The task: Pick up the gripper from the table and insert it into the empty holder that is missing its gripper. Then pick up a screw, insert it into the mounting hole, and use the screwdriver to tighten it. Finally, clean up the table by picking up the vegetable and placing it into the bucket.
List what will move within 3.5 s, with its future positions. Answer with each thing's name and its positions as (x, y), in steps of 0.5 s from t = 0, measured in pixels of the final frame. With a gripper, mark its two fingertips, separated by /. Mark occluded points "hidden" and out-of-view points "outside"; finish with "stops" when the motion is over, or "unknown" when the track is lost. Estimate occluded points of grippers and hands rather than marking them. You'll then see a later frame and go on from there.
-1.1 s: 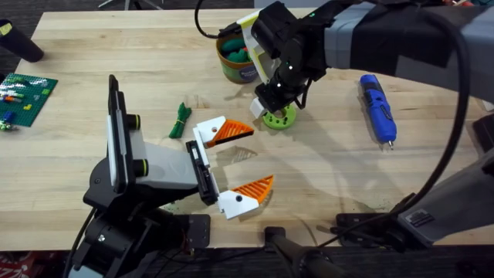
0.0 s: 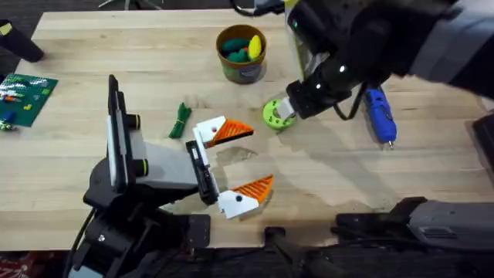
right gripper: (287, 110)/(302, 99) (278, 118)/(290, 108) (276, 116)/(287, 107) (274, 113)/(285, 104) (273, 111)/(283, 103) (274, 111)/(281, 105) (275, 110)/(279, 106) (278, 105)/(281, 102)

